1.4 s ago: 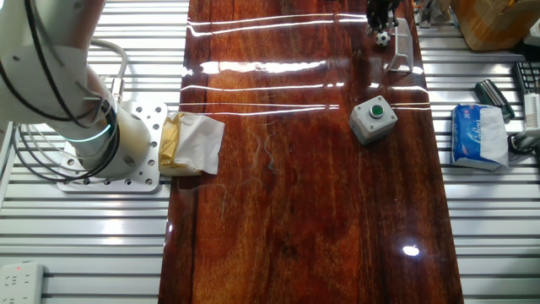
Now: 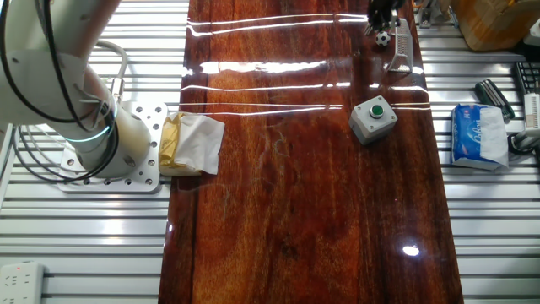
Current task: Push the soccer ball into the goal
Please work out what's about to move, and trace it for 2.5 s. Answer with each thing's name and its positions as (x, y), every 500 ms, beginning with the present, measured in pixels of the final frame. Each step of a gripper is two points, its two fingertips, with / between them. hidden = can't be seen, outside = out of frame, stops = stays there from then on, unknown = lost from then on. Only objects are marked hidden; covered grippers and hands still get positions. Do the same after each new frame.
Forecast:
gripper: (367, 39)/(367, 39) (368, 40)/(368, 40) (369, 41)/(369, 41) (373, 43)/(373, 43) (389, 36)/(389, 36) (384, 37)/(384, 37)

